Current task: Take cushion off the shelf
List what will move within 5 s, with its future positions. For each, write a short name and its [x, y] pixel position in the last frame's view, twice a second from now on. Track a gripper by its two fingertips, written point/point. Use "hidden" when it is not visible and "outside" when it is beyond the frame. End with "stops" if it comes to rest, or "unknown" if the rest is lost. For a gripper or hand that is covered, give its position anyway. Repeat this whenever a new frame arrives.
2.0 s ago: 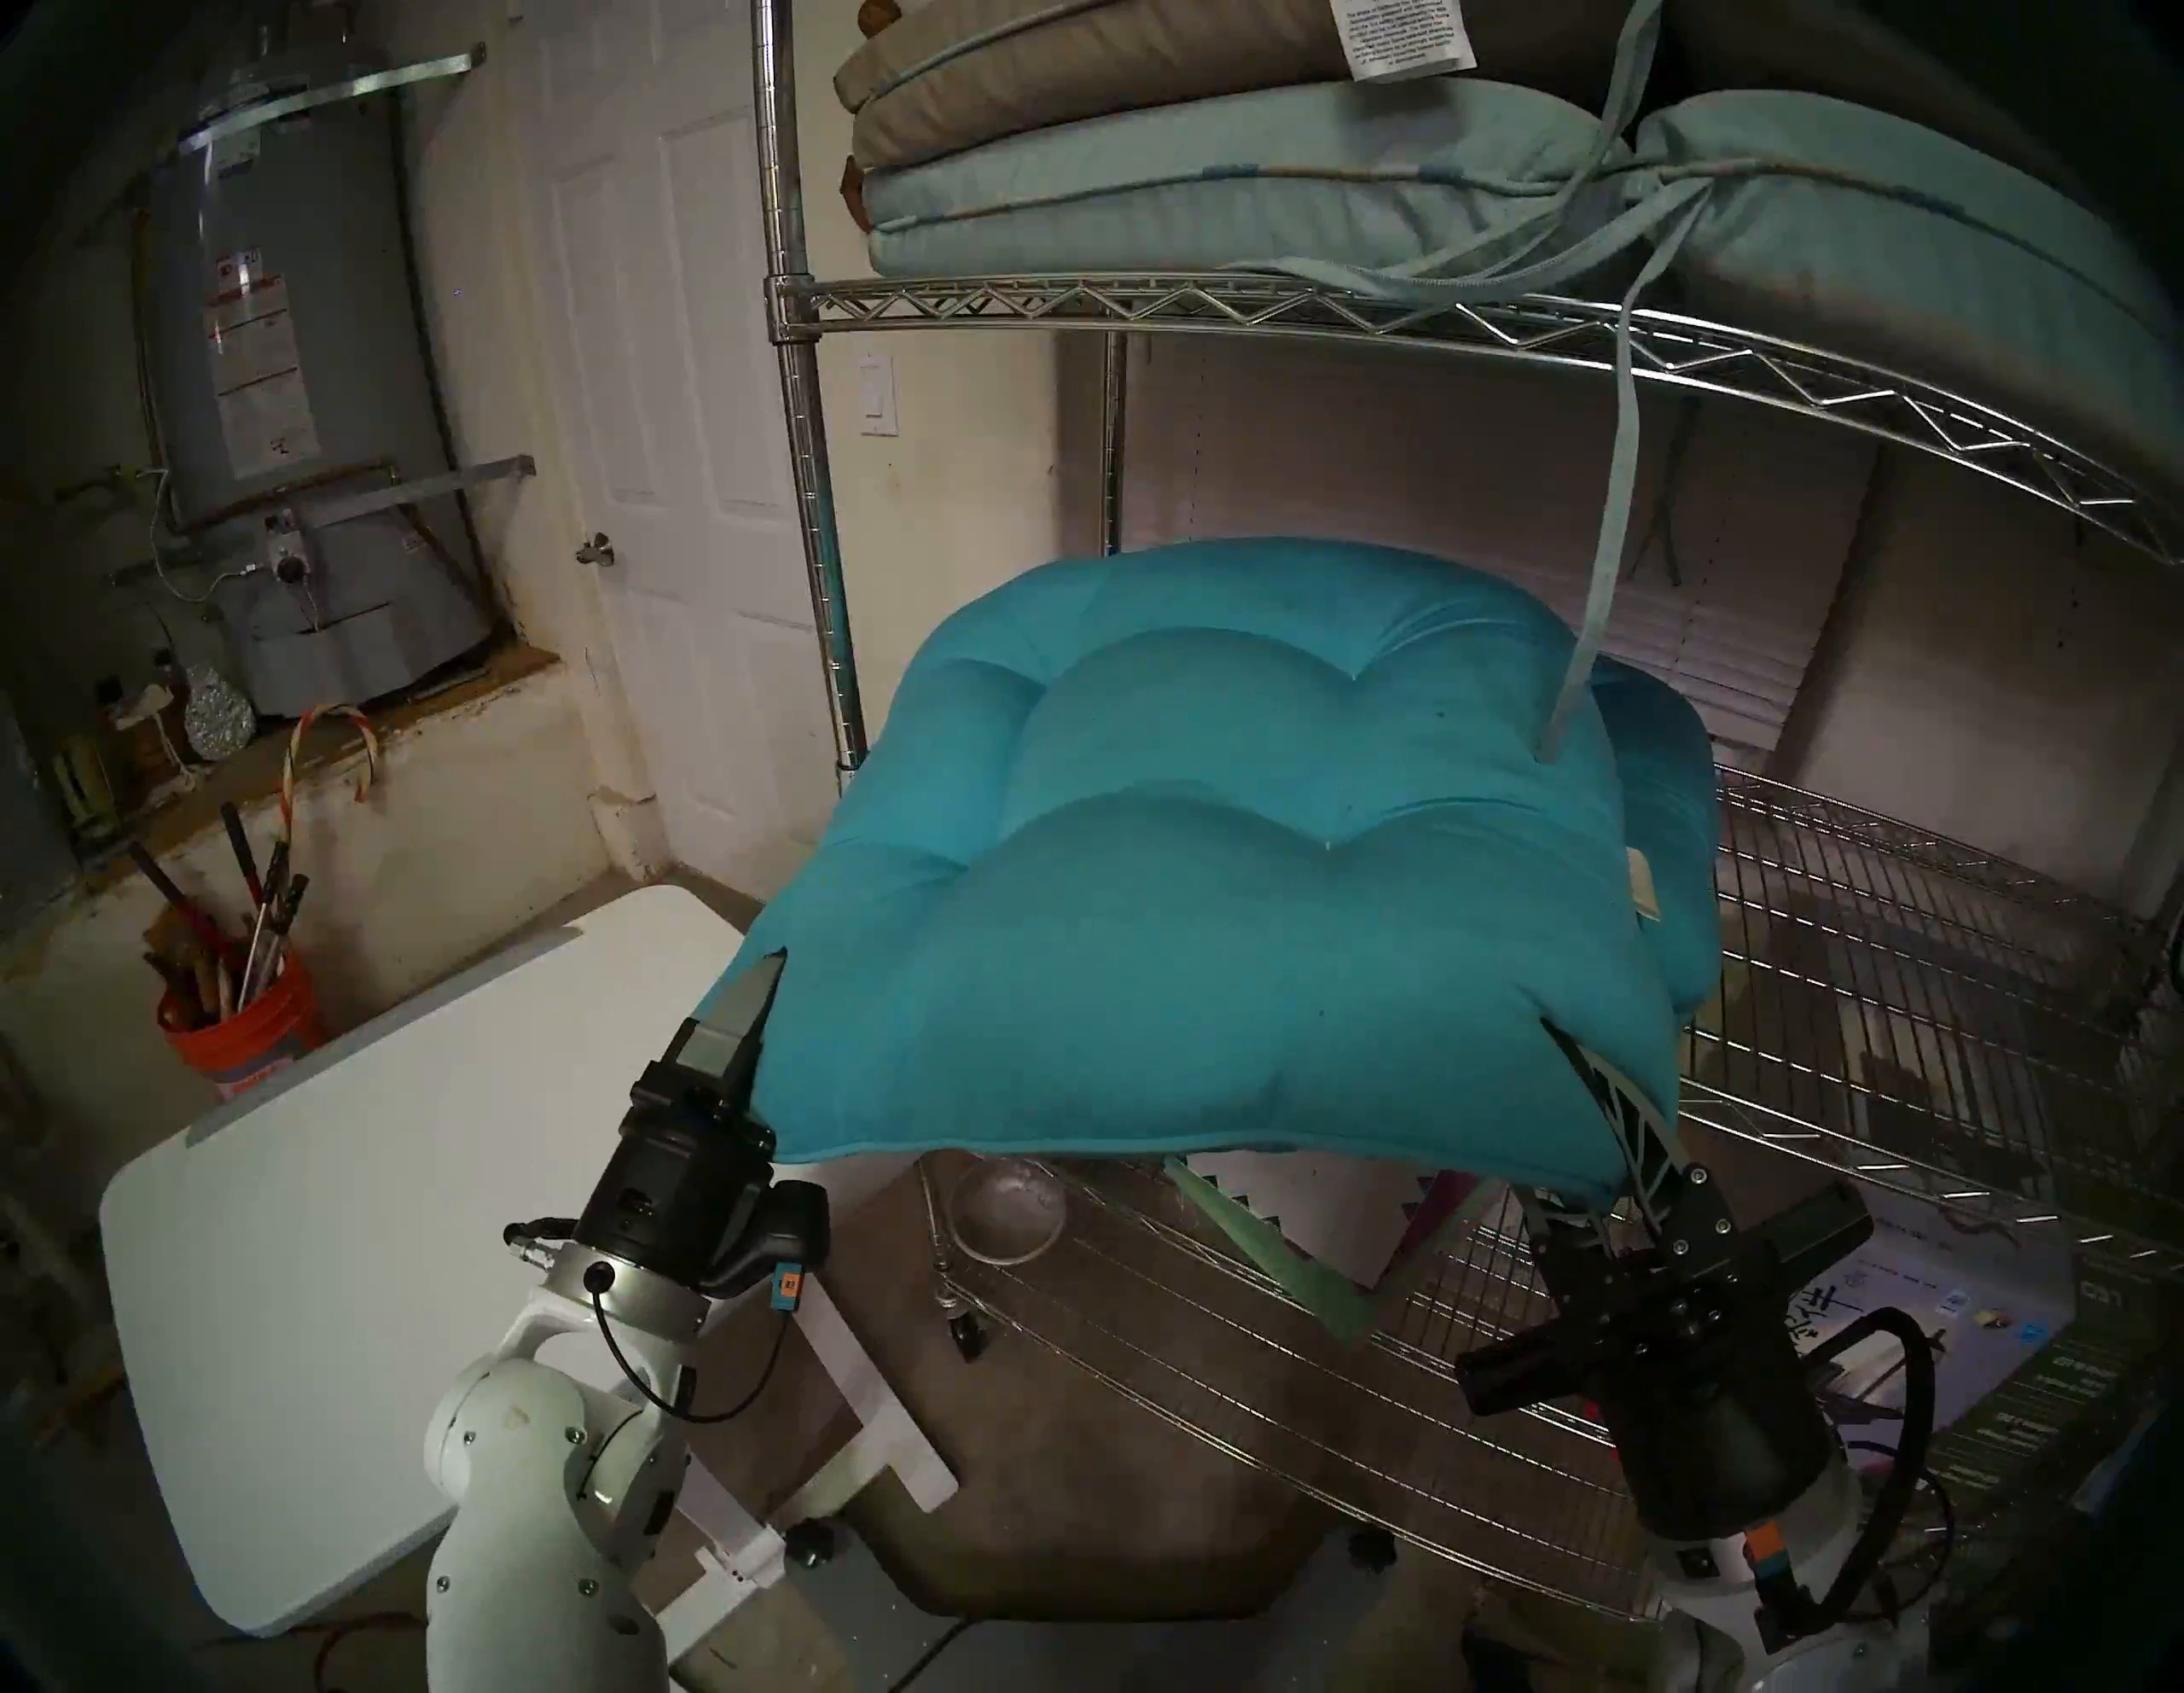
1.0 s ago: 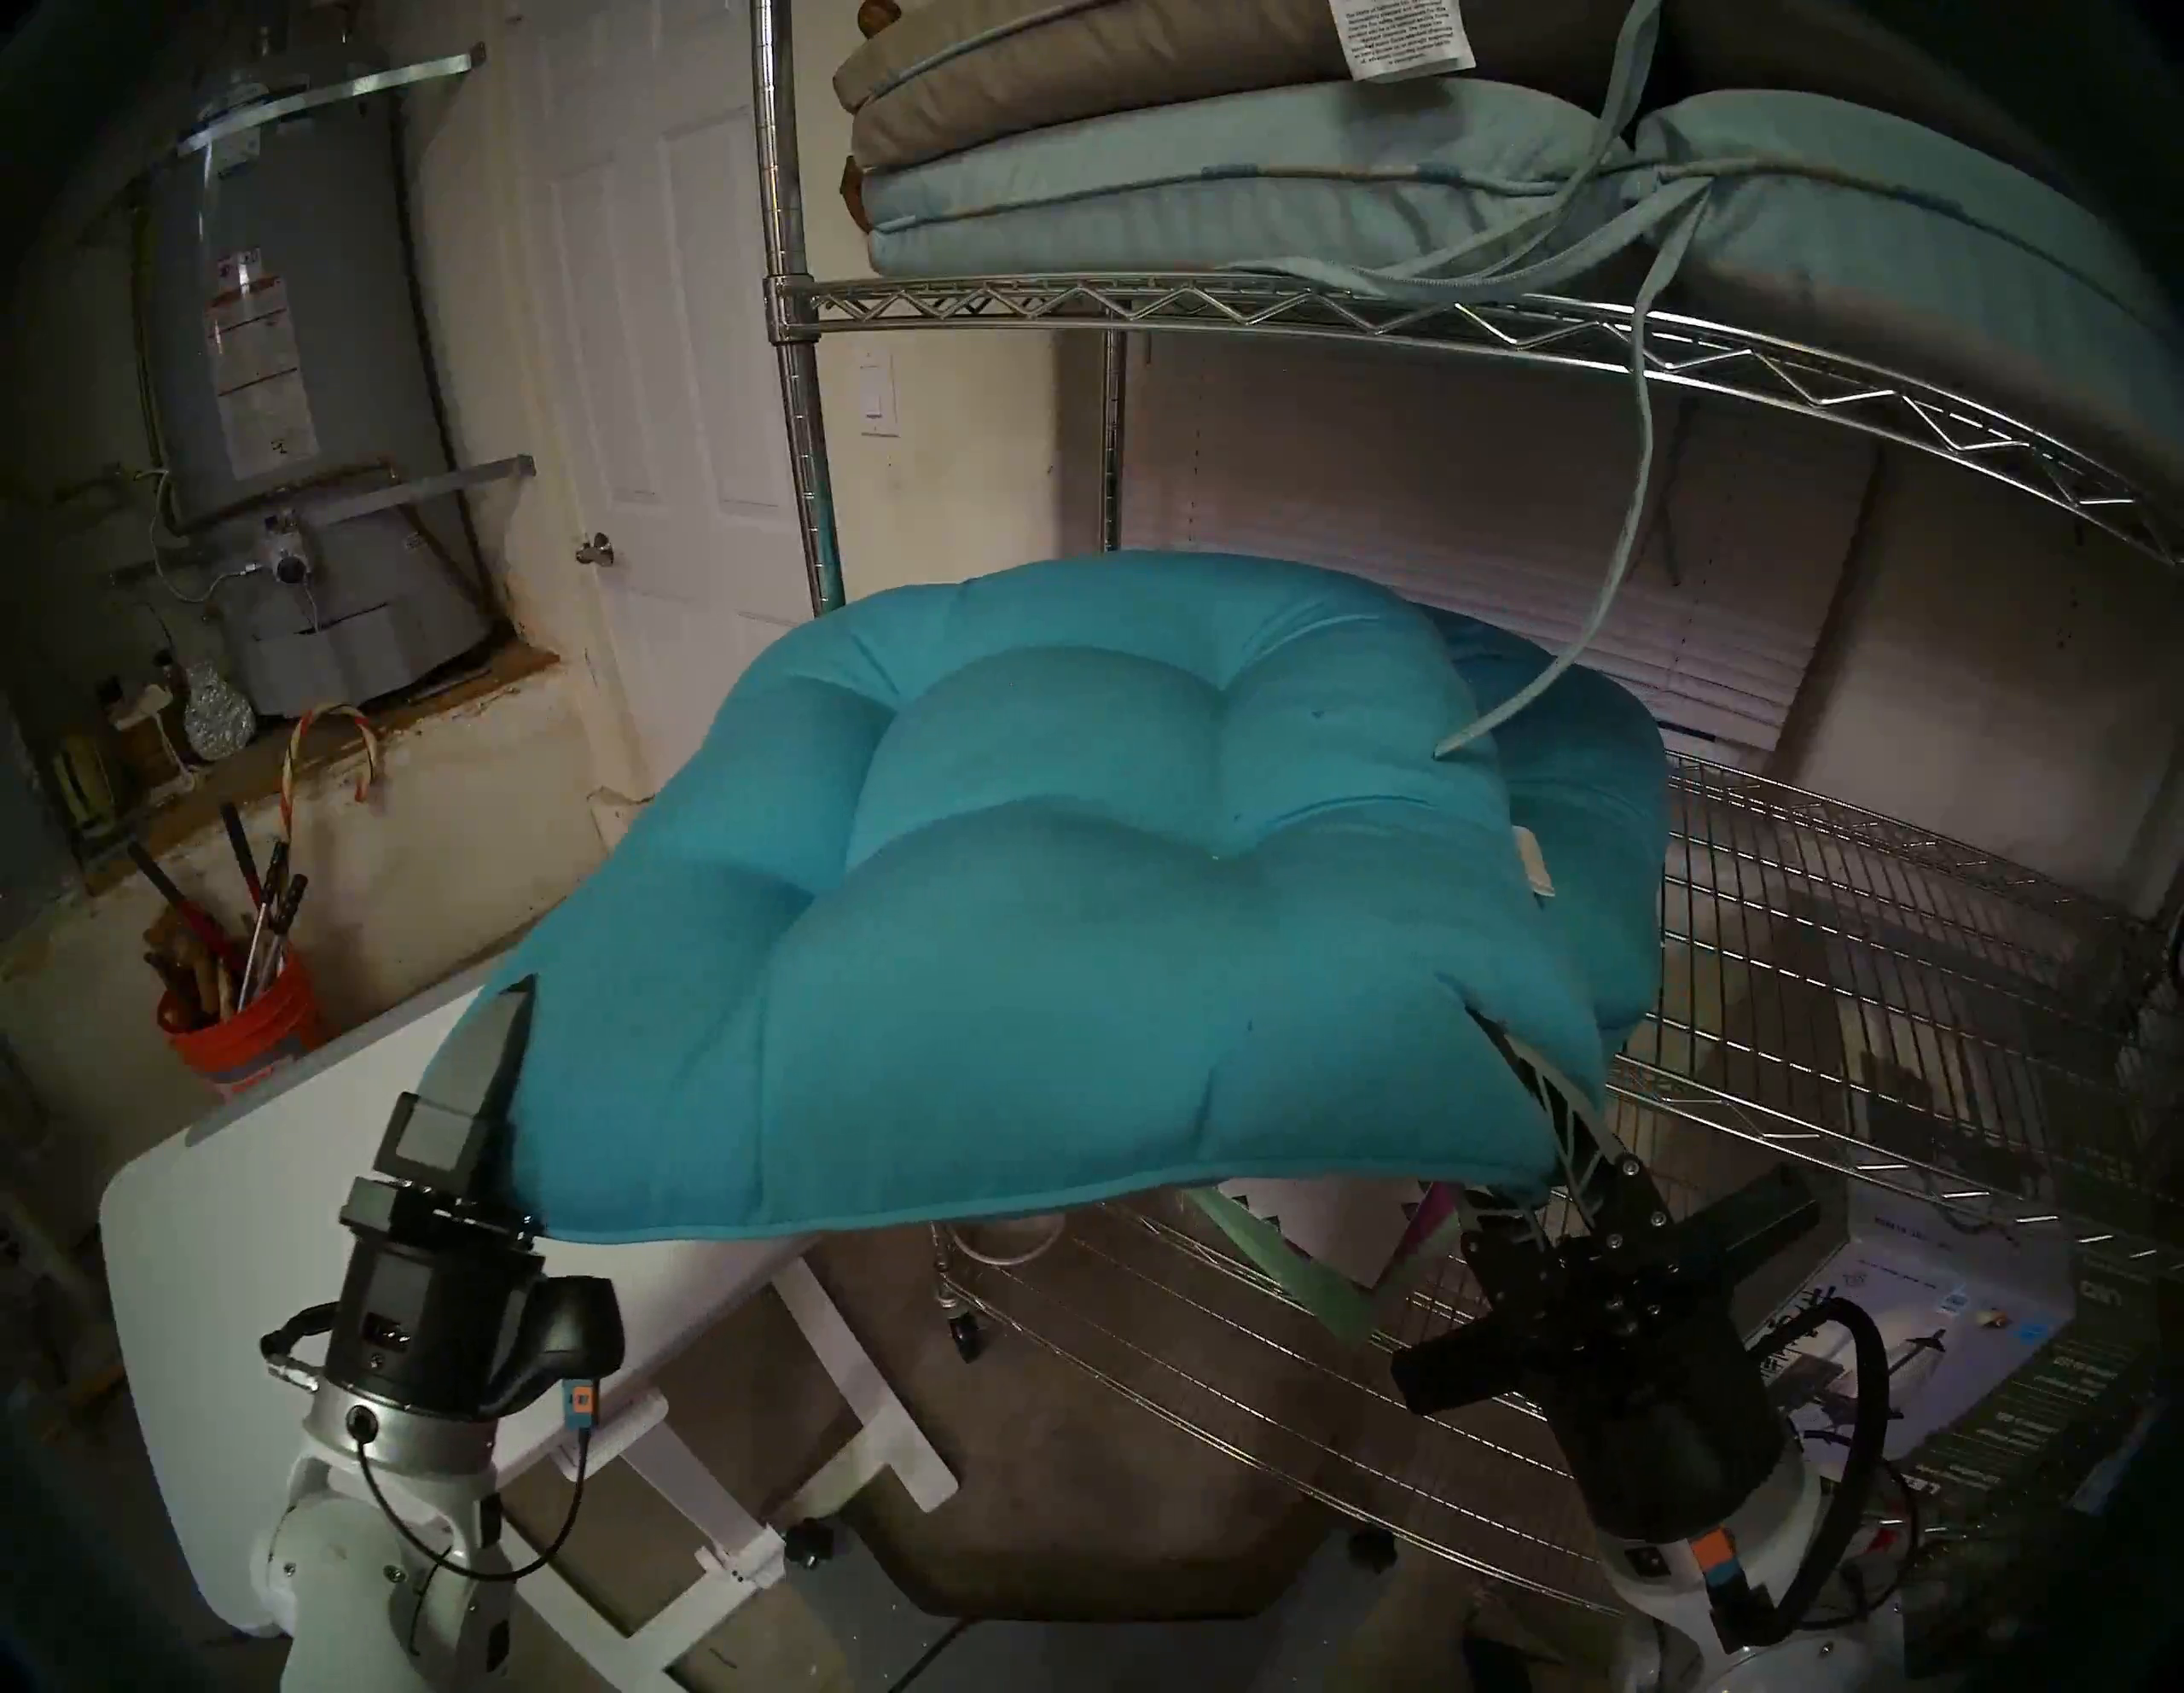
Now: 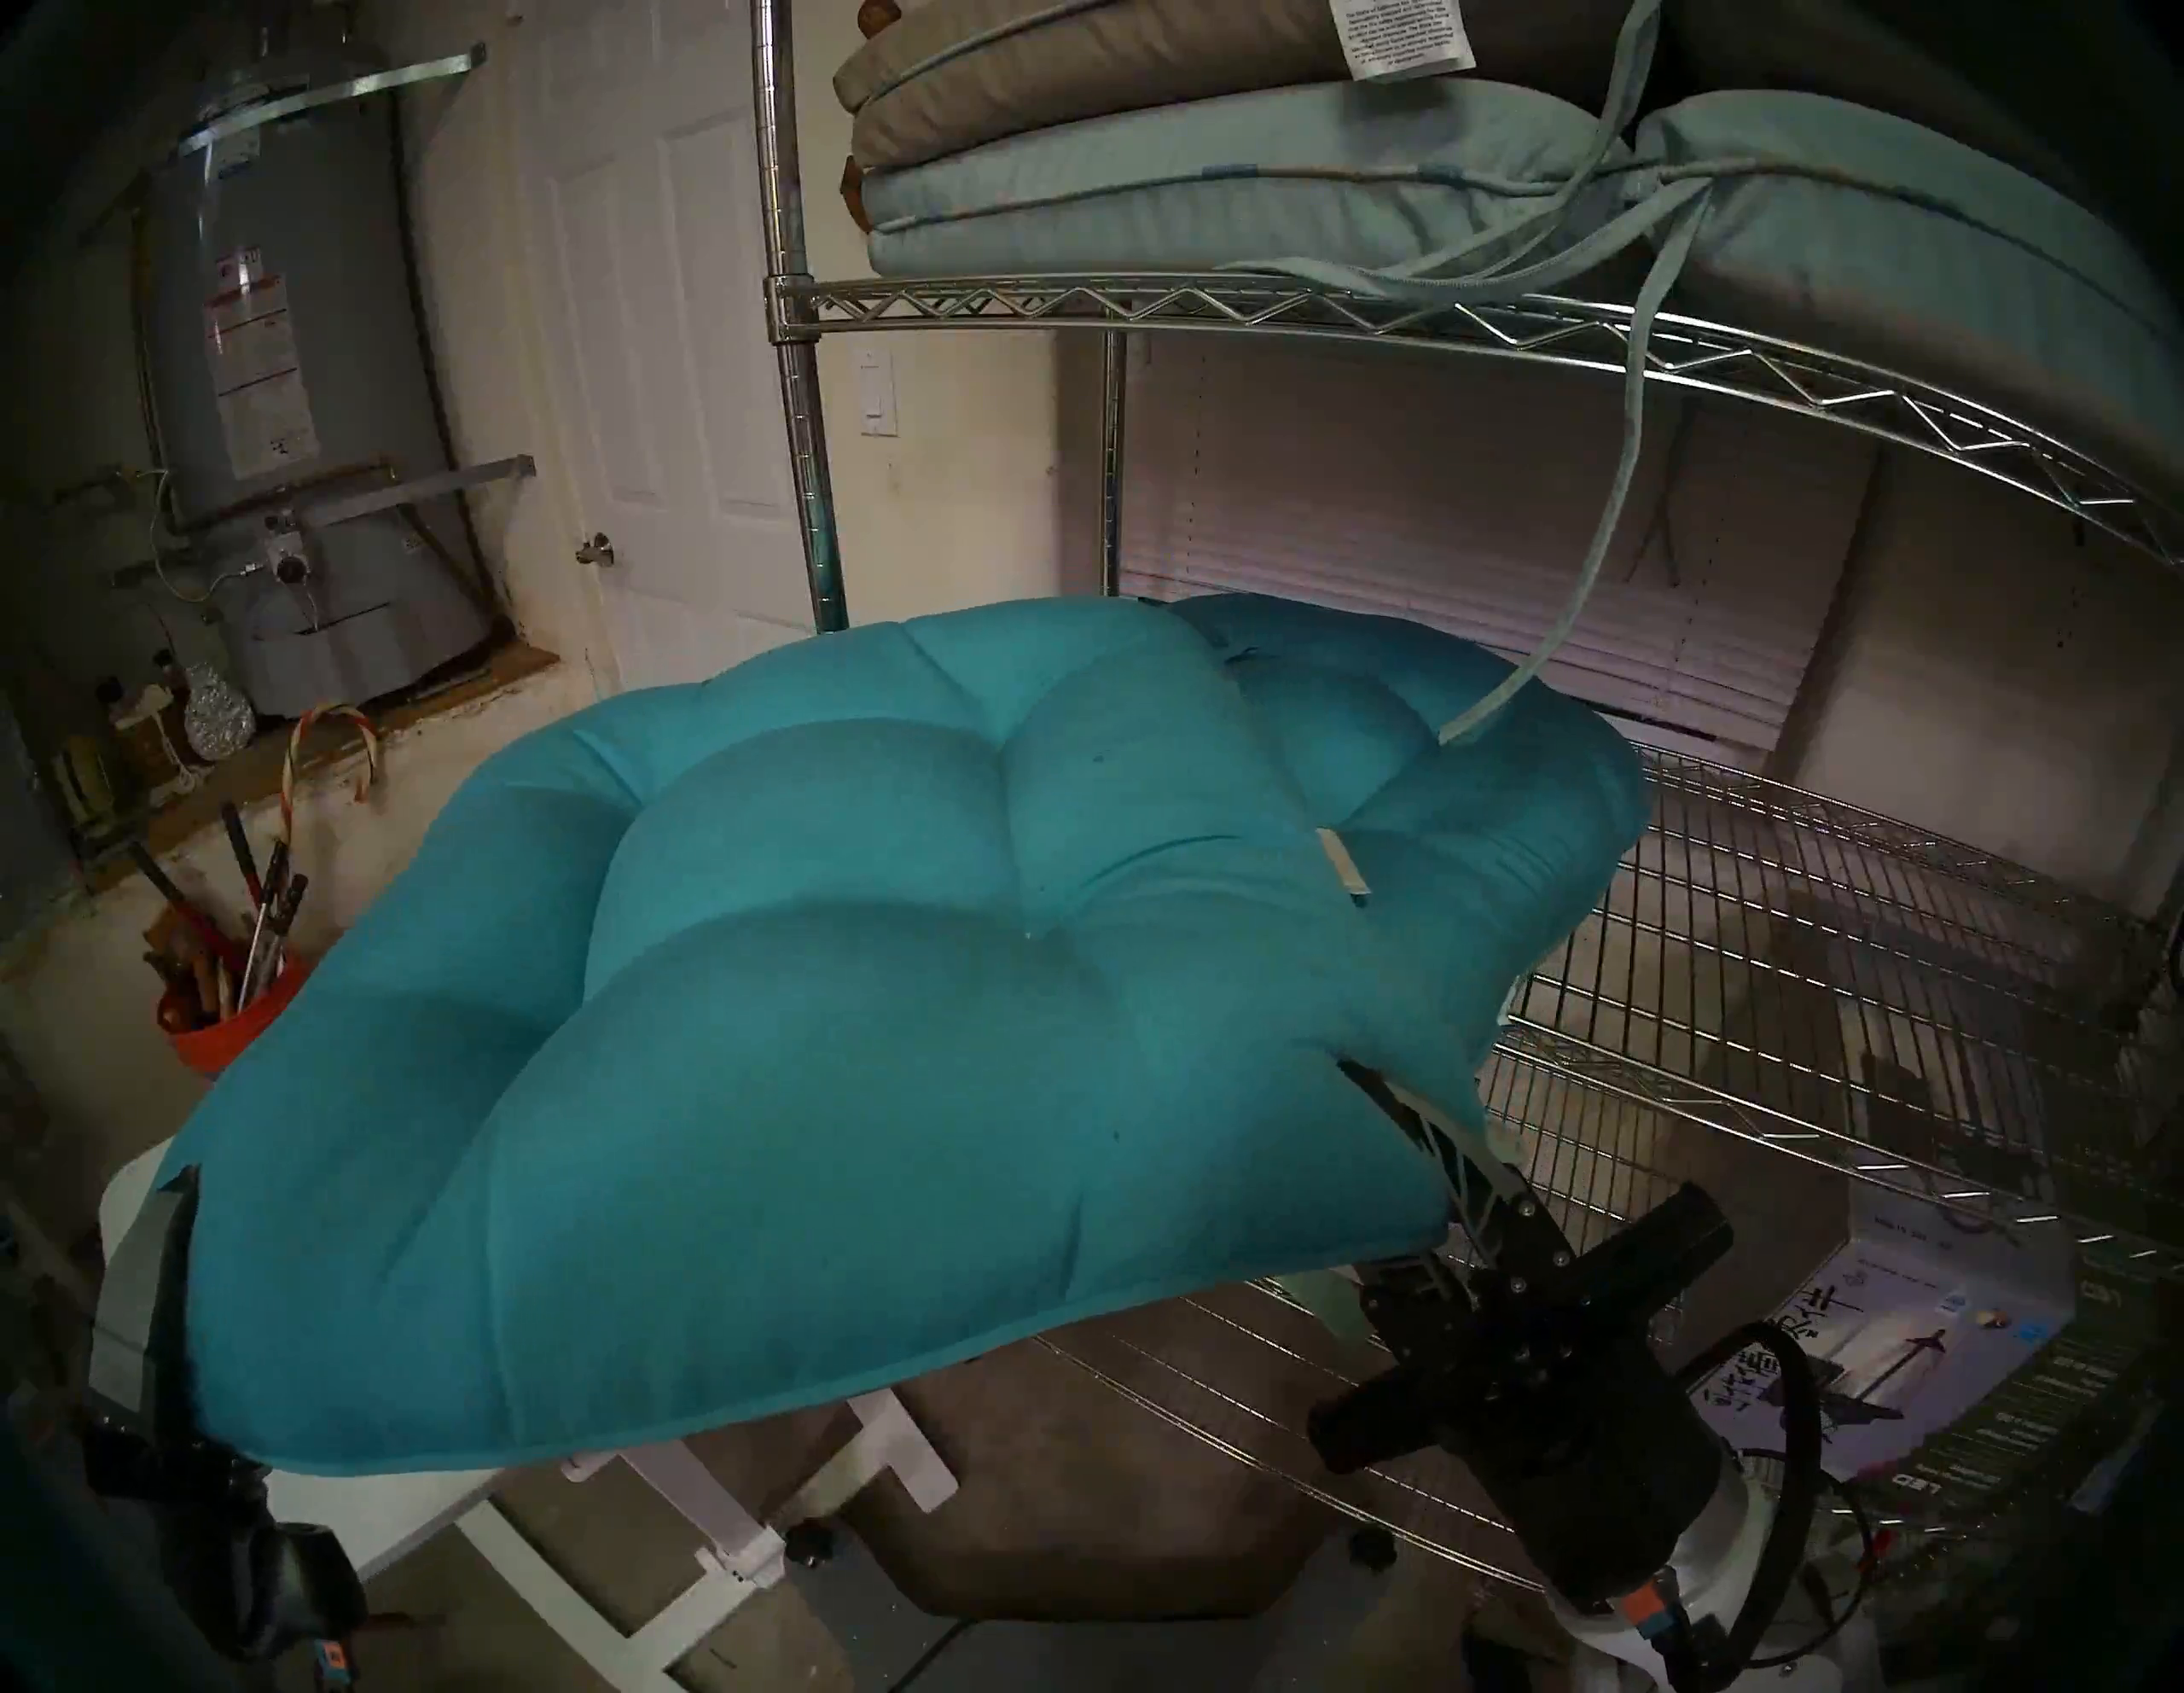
teal tufted cushion: [829, 1038] [751, 1099] [703, 1150] [662, 1210] [594, 1305] [539, 1335] [499, 1327] [470, 1302] [444, 1273] [439, 1246] [427, 1220]
robot's left gripper: [204, 1184]/[240, 1202] outside stops
robot's right gripper: [1367, 1062]/[1324, 1090] [1299, 1077]/[1257, 1109] [1232, 1079]/[1189, 1114] [1135, 1121]/[1097, 1157] [1010, 1197]/[982, 1236] [923, 1245]/[902, 1284] [848, 1295]/[834, 1332] [812, 1295]/[803, 1329] [781, 1268]/[774, 1298] [753, 1250]/[750, 1277] [718, 1233]/[718, 1258]

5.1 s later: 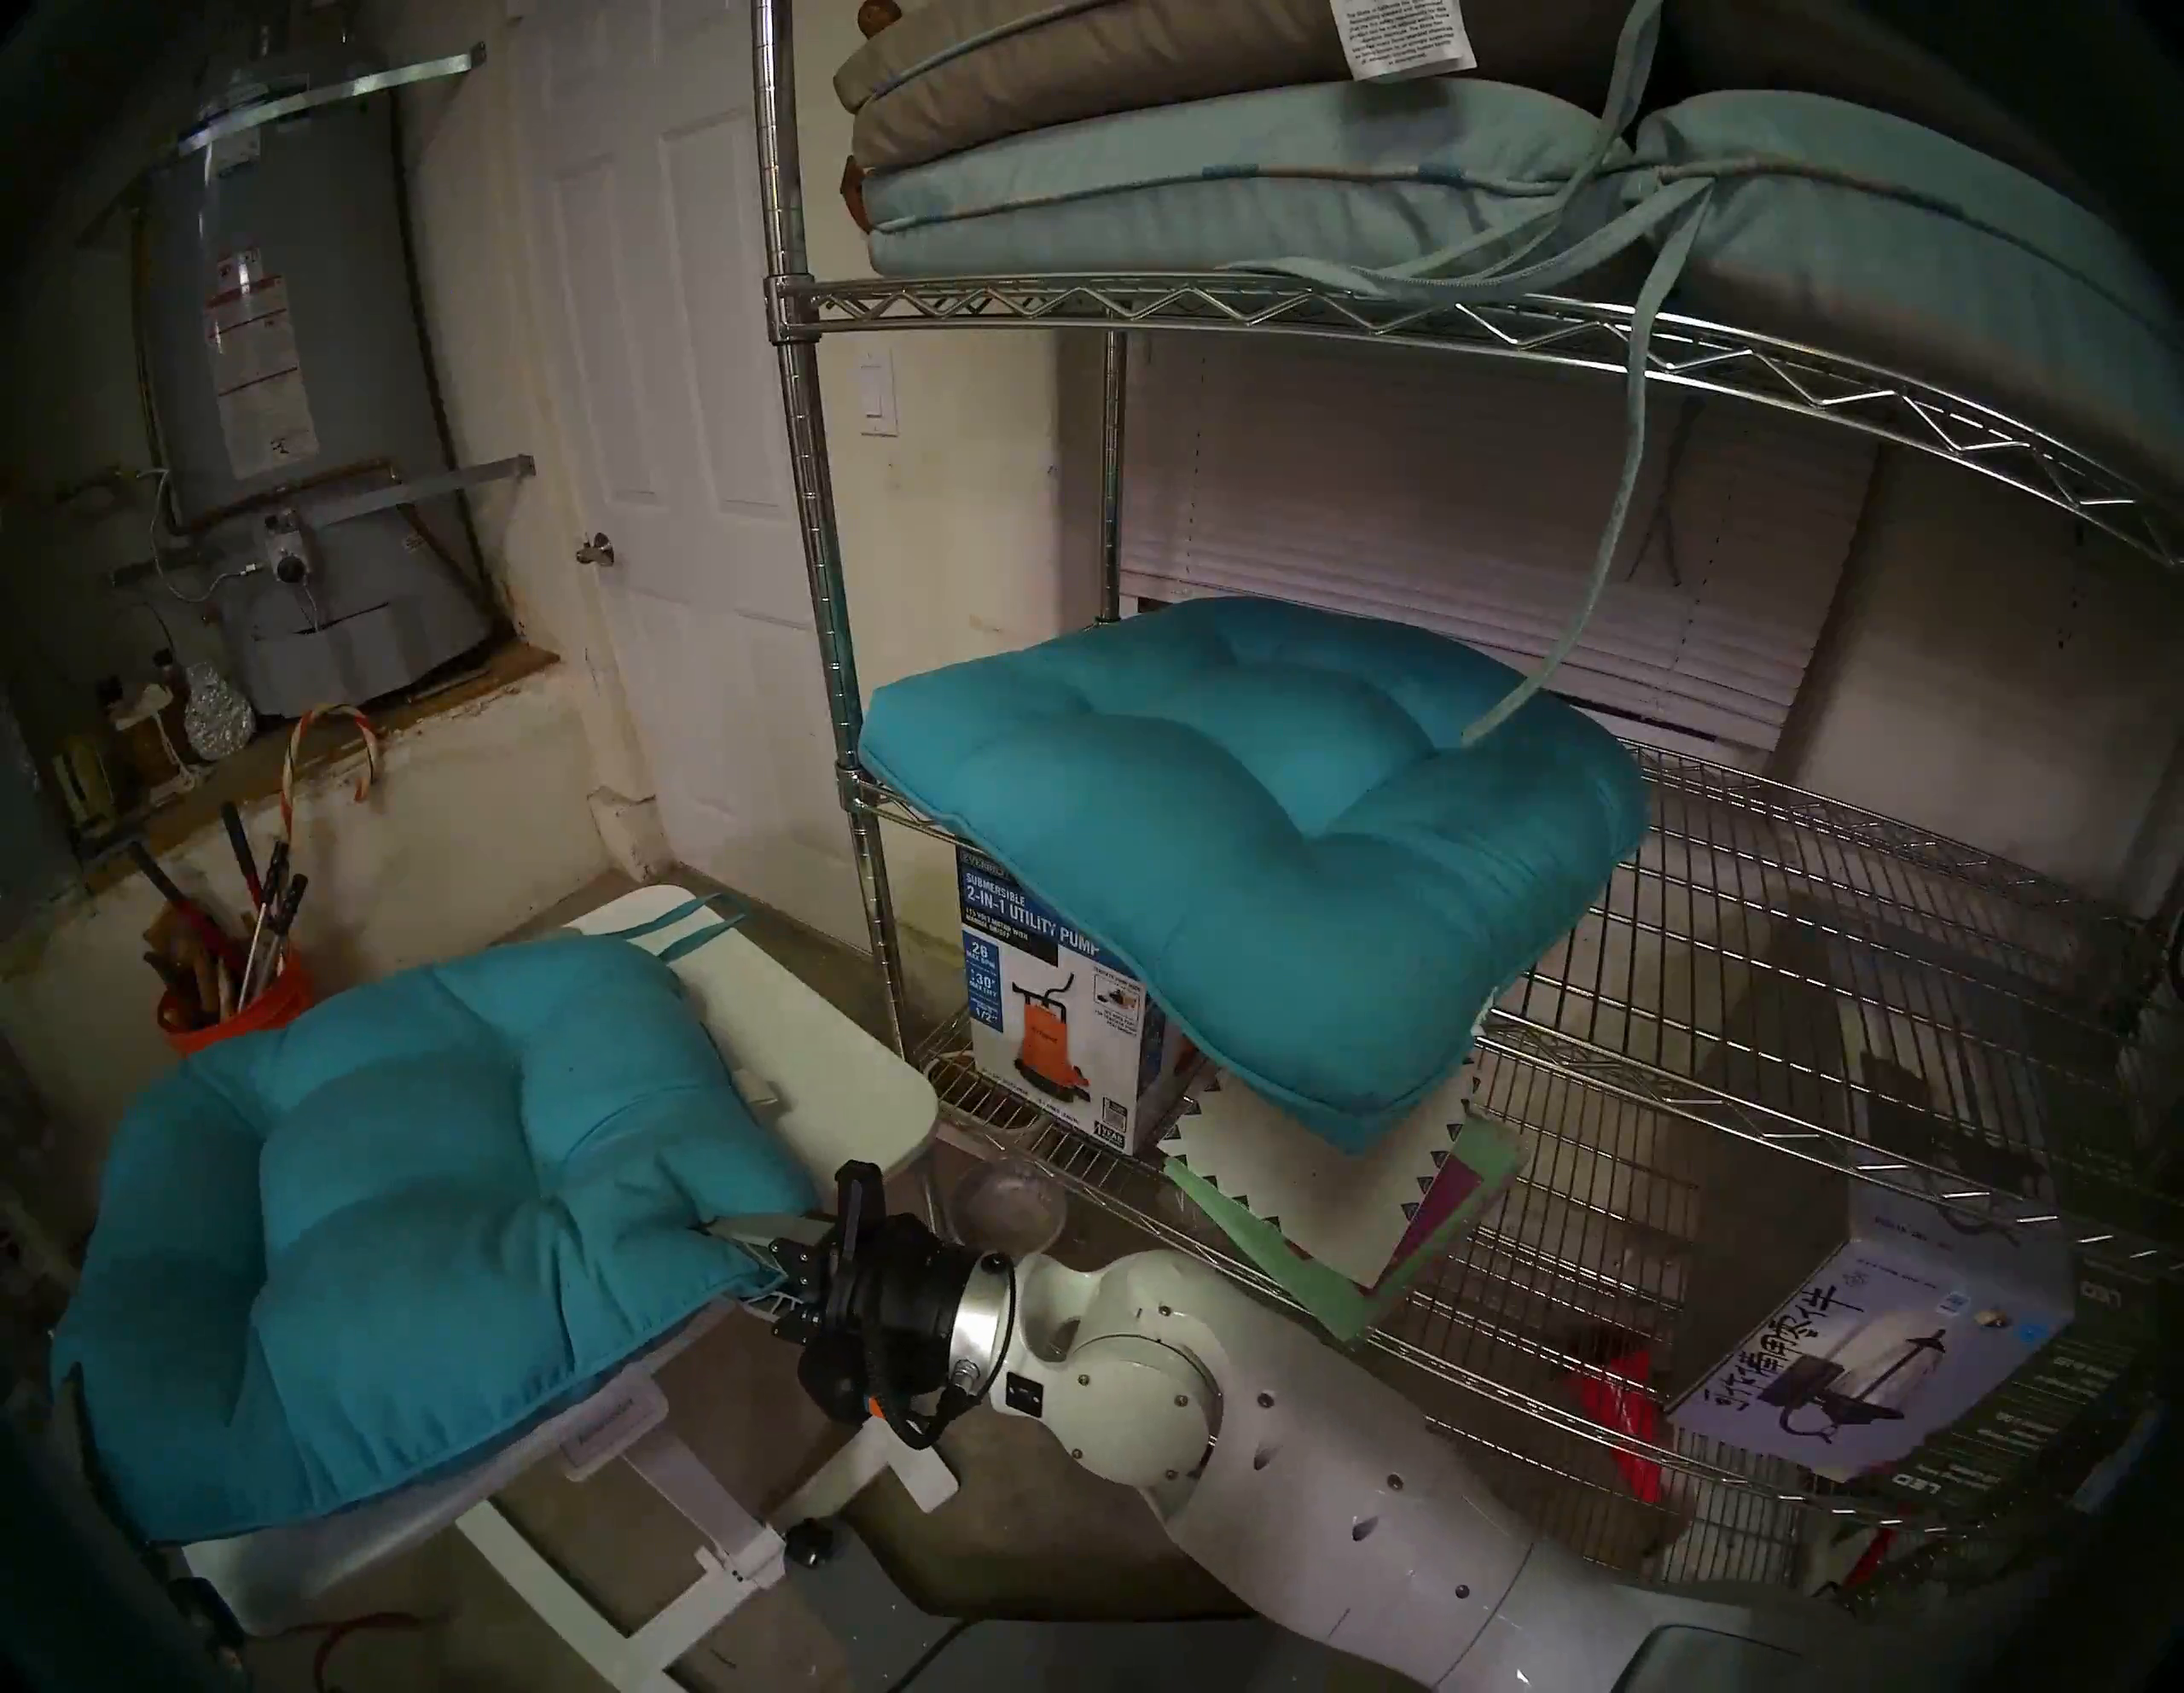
teal tufted cushion: [423, 1215] [406, 1192] [395, 1174] [399, 1162] [411, 1157] [420, 1157] [427, 1157] [444, 1155] [458, 1154] stops
robot's right gripper: [711, 1233]/[712, 1257] [670, 1207]/[673, 1229] [661, 1170]/[662, 1191] [654, 1140]/[654, 1160] [654, 1100]/[648, 1191] [667, 1106]/[659, 1196] [670, 1112]/[663, 1202] [671, 1161]/[678, 1249] [656, 1222]/[675, 1312] [722, 1193]/[741, 1285] [770, 1219]/[790, 1313]

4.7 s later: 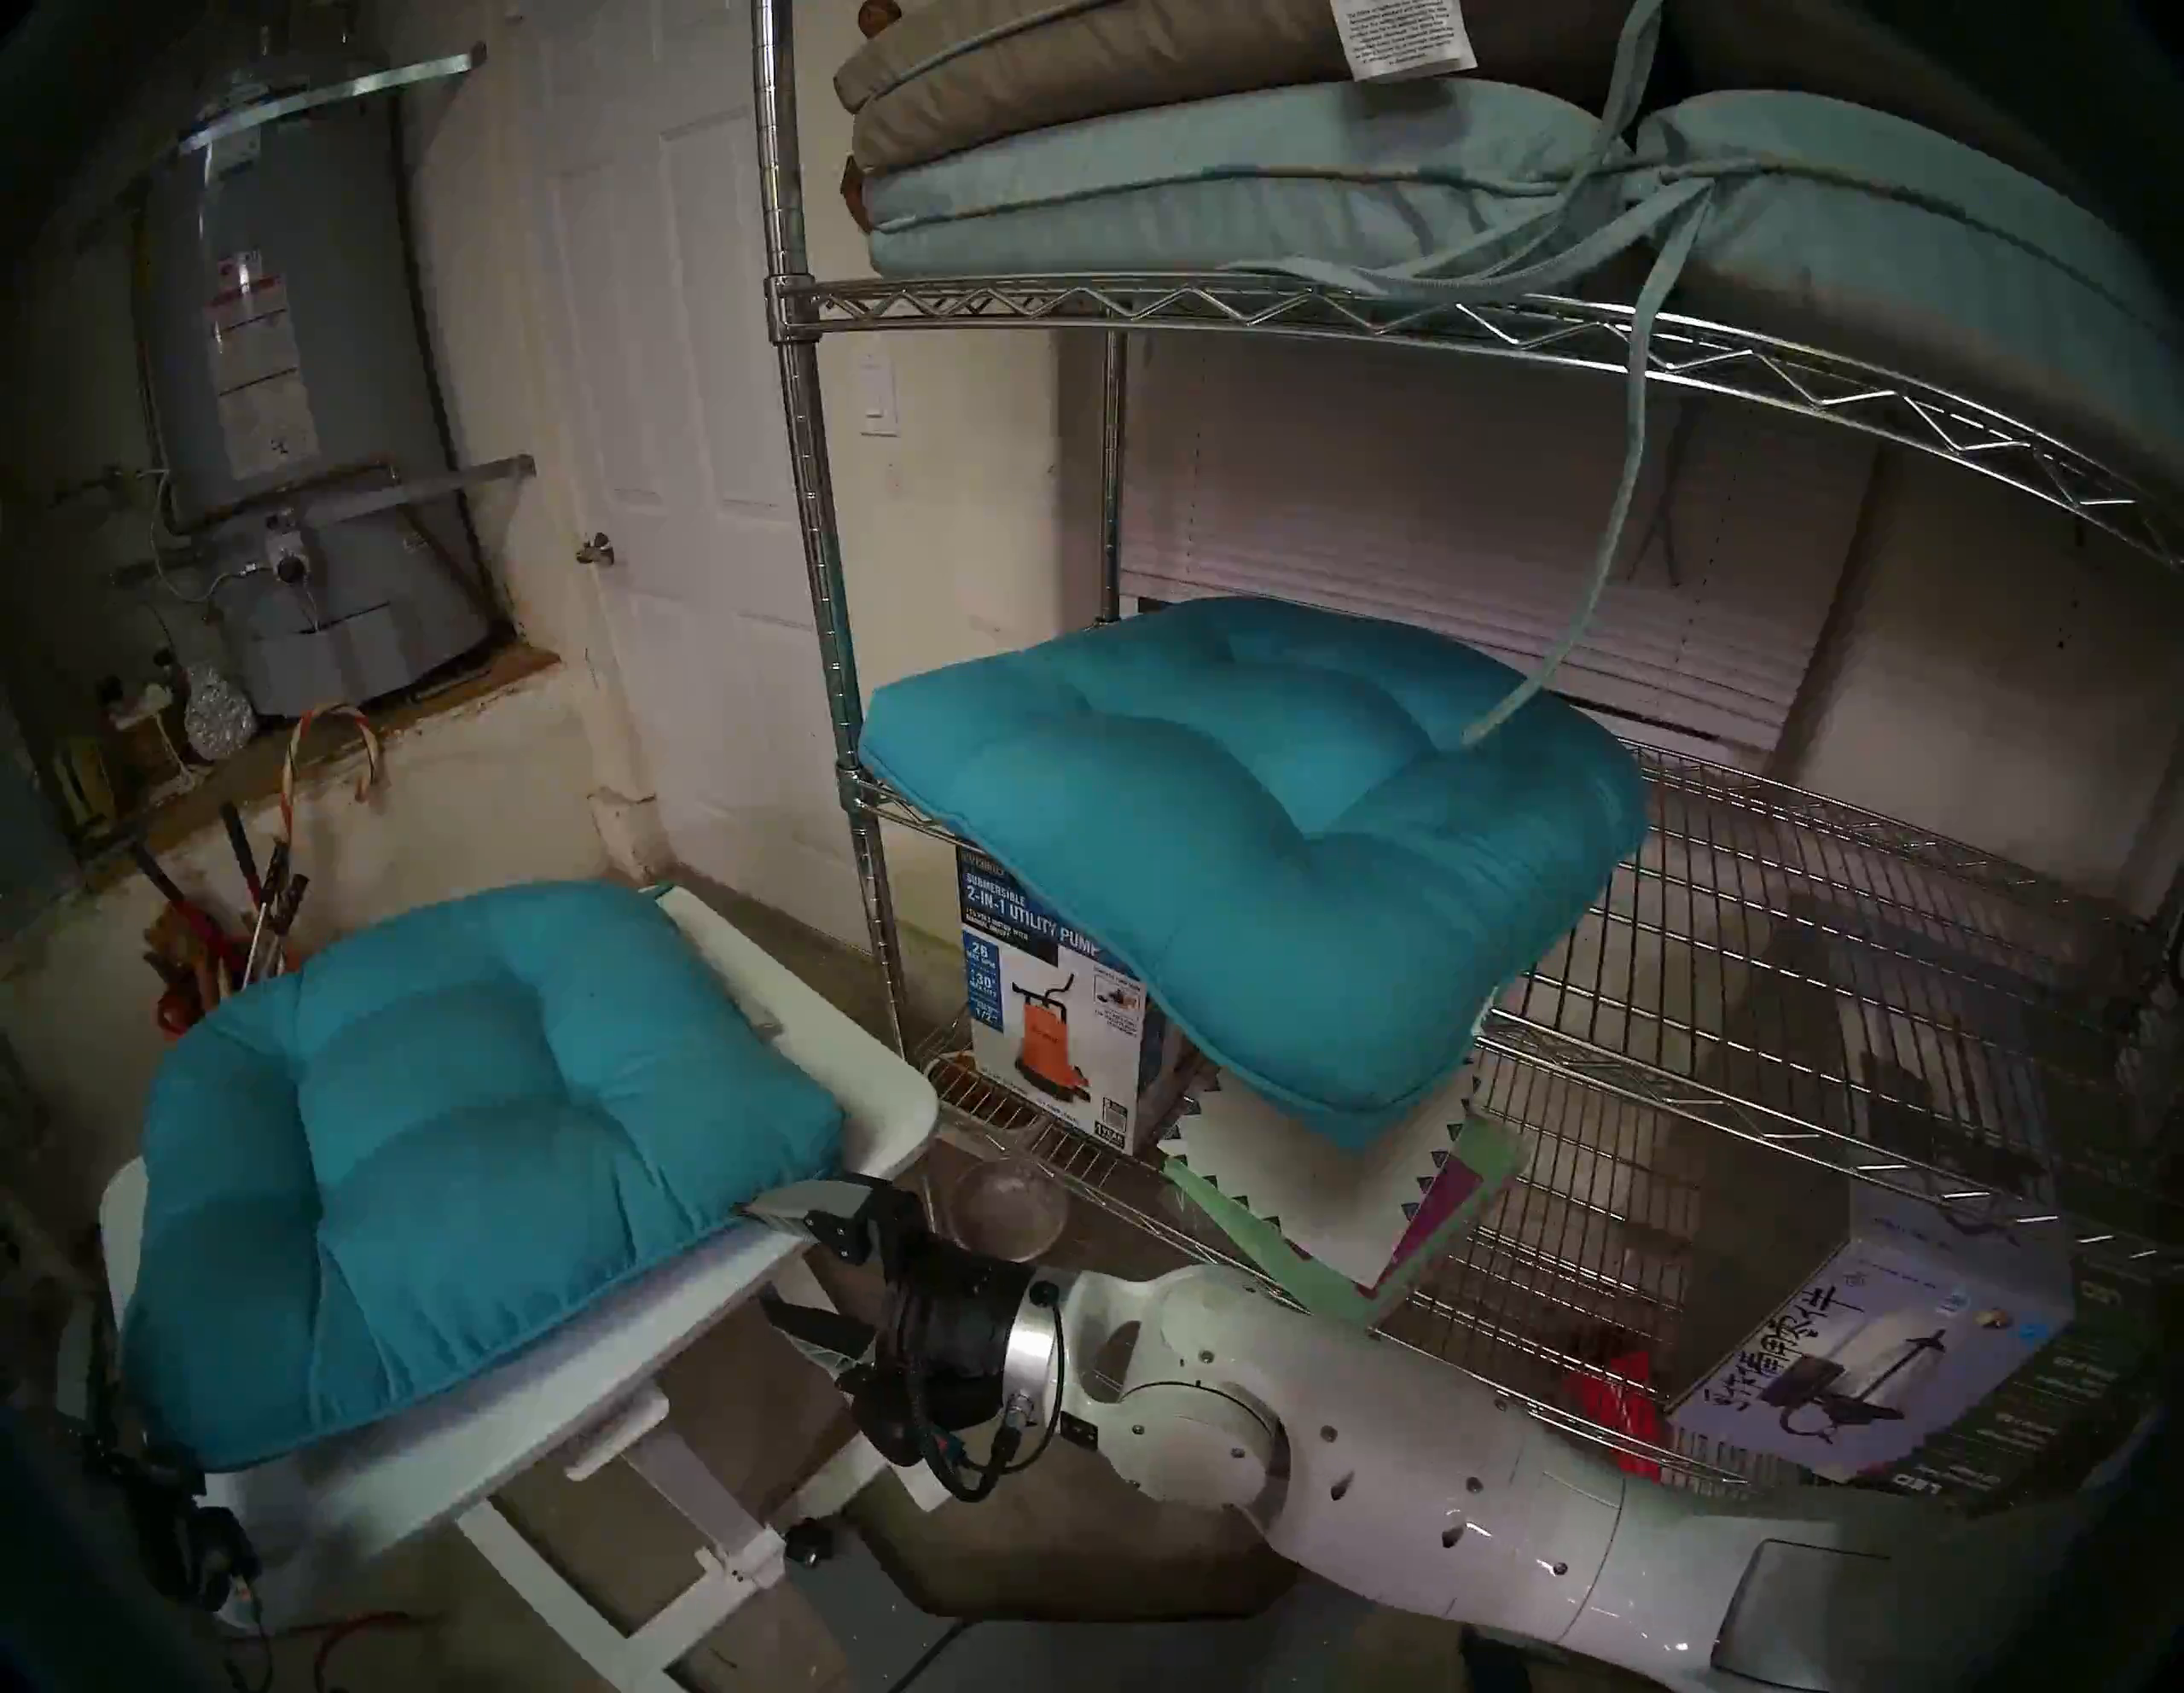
robot's left gripper: outside outside outside outside outside [234, 1300]/[276, 1372] [334, 1268]/[365, 1336] [426, 1238]/[442, 1305] [471, 1243]/[479, 1309] [475, 1260]/[482, 1325] [443, 1264]/[453, 1330]
robot's right gripper: [746, 1203]/[767, 1296] [775, 1225]/[794, 1320] [772, 1234]/[789, 1330] [772, 1250]/[791, 1344] [820, 1235]/[832, 1330] [981, 1148]/[973, 1243] [1119, 1101]/[1095, 1199] [1172, 1059]/[1136, 1166] [1168, 1116]/[1121, 1235] [1249, 1028]/[1196, 1149] [1272, 1019]/[1228, 1131]

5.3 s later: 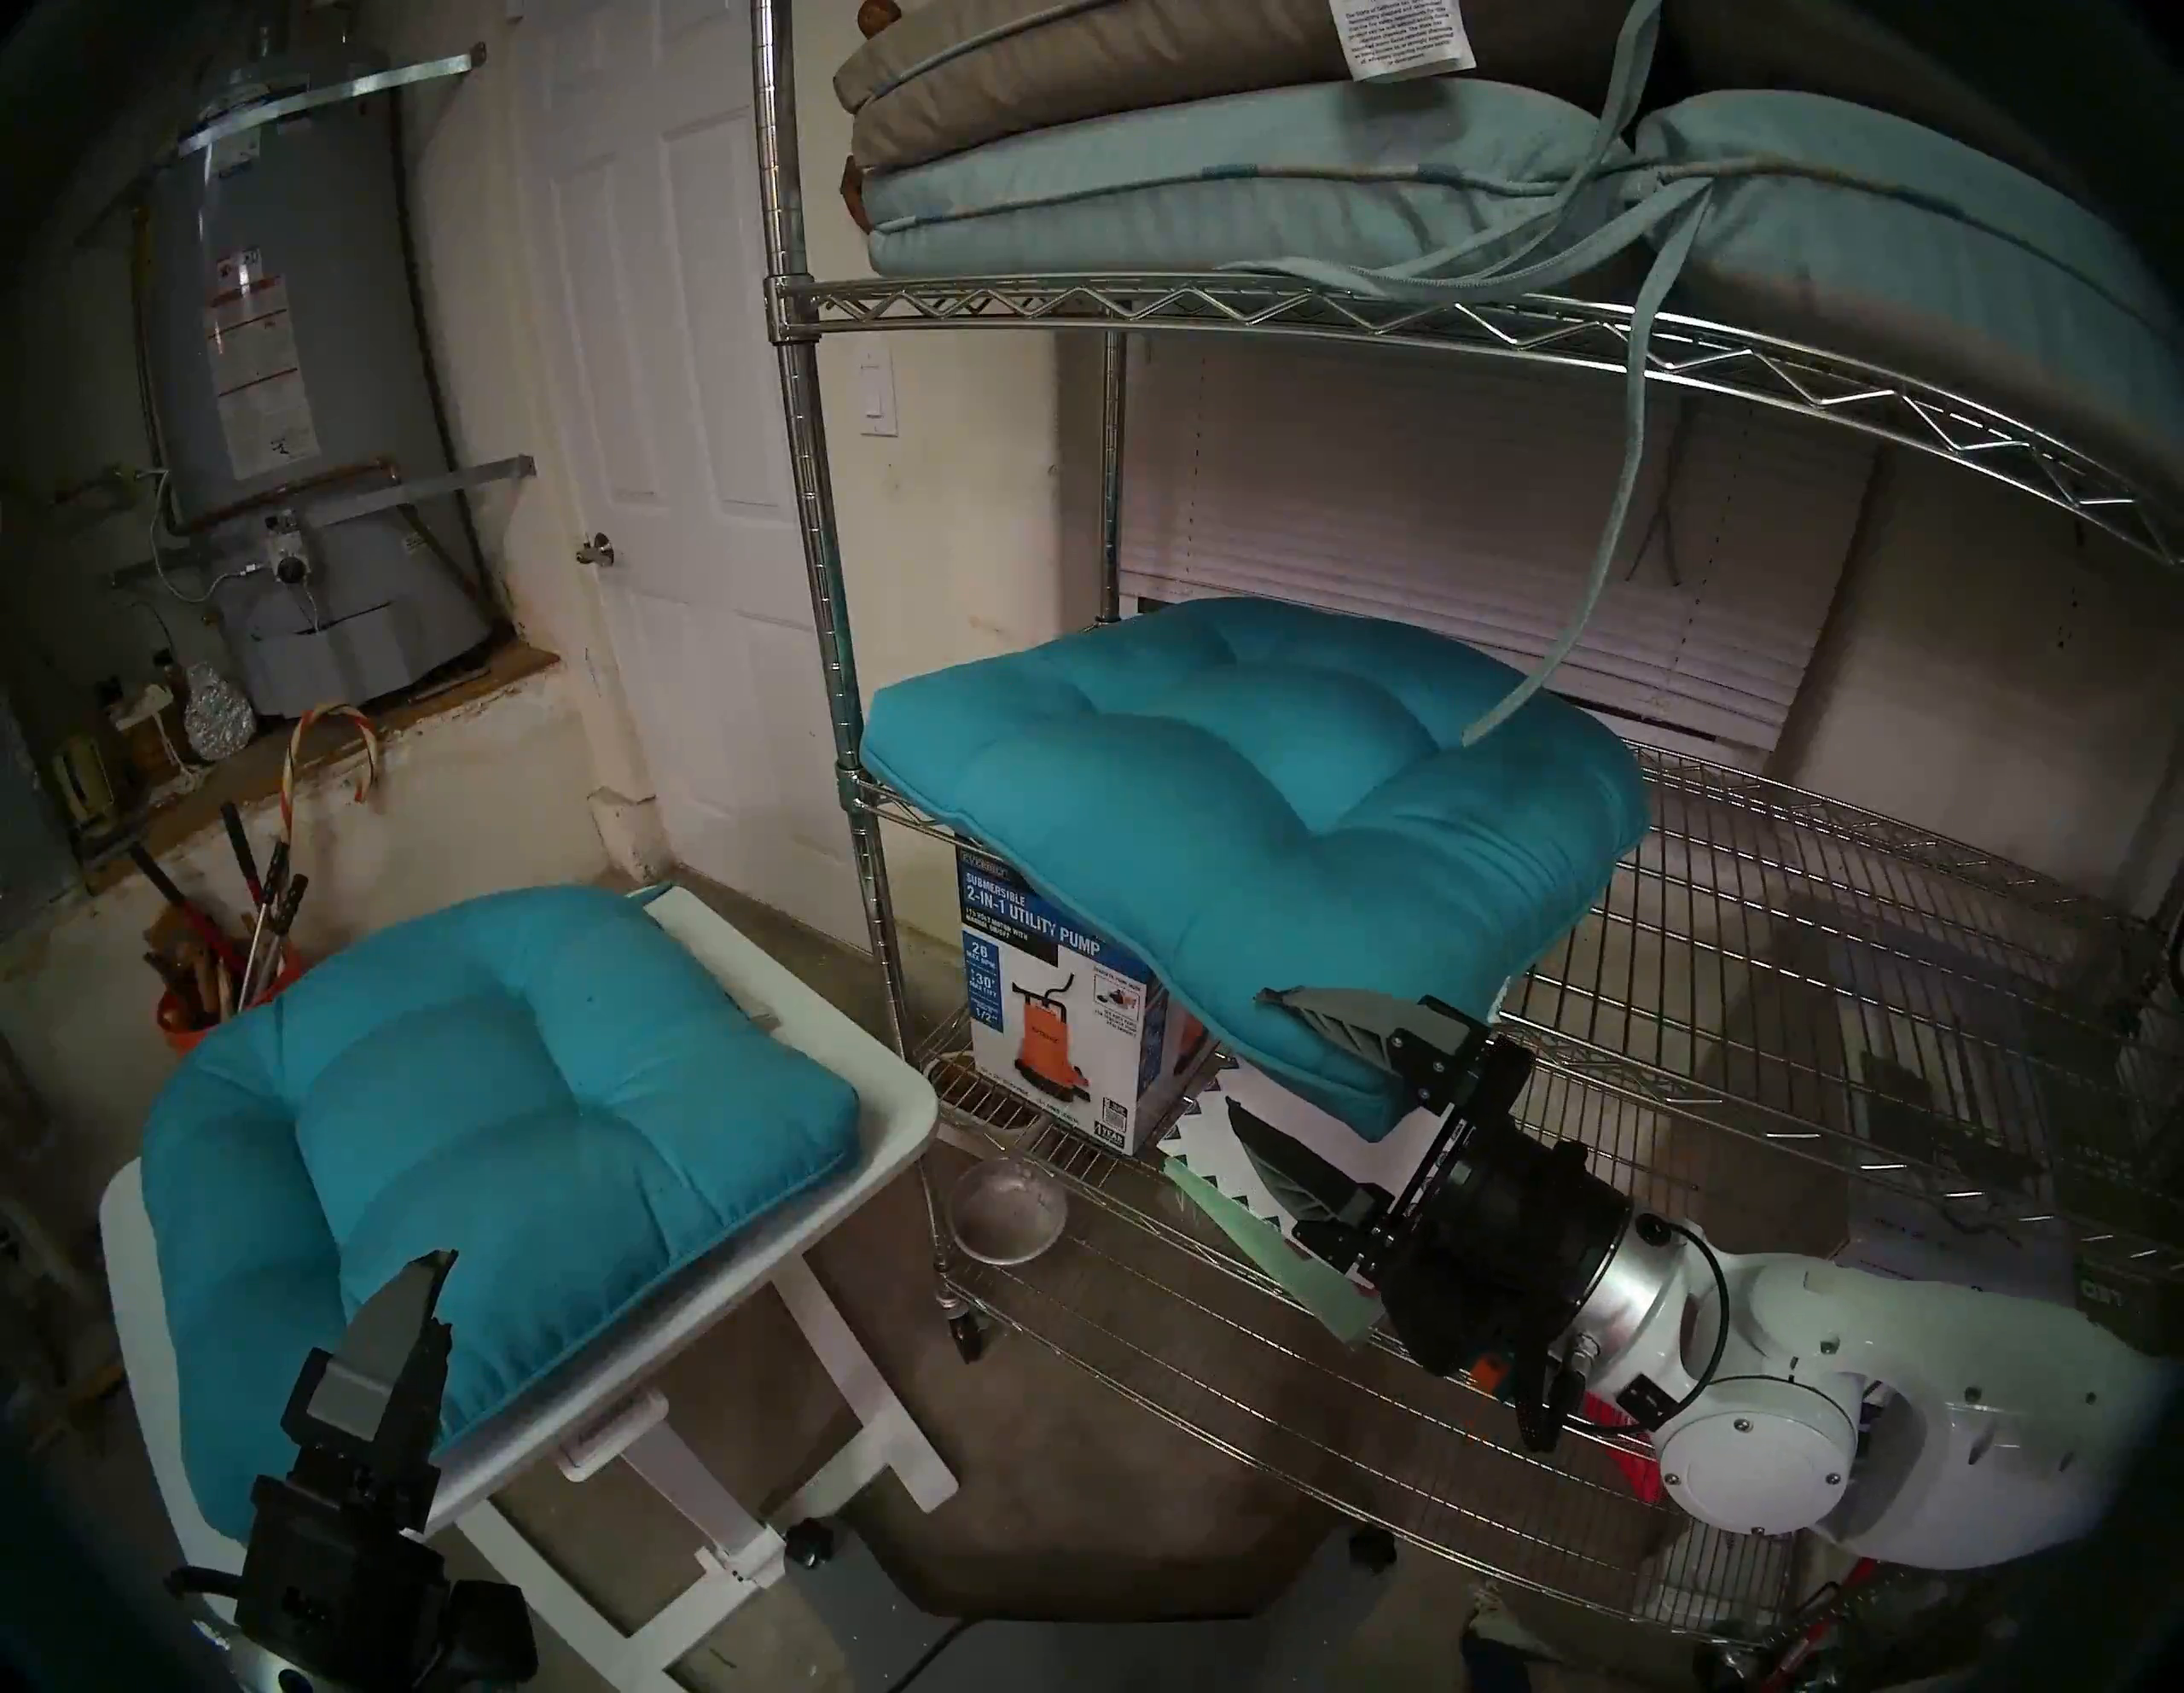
teal tufted cushion: [1276, 833] [1279, 830] [1282, 829] [1288, 829] [1297, 834] [1309, 843] [1324, 850] [1338, 857] [1355, 864] [1372, 874] [1389, 884]
robot's left gripper: [435, 1263]/[445, 1330] [443, 1260]/[454, 1329] [448, 1260]/[462, 1328] [447, 1261]/[463, 1329] [429, 1260]/[446, 1329] [441, 1251]/[460, 1319] [454, 1249]/[472, 1317] [460, 1180]/[472, 1250] [516, 1061]/[522, 1133] [627, 959]/[635, 1037] [741, 910]/[753, 998]
robot's right gripper: [1281, 995]/[1237, 1105] [1320, 957]/[1270, 1069] [1337, 1002]/[1325, 1028] [1371, 1001]/[1358, 1026] [1407, 1006]/[1393, 1030] [1426, 1023]/[1409, 1046] [1479, 1032]/[1460, 1053] [1526, 1037]/[1504, 1056] [1561, 1046]/[1536, 1065] [1604, 1063]/[1578, 1081] [1648, 1074]/[1619, 1093]

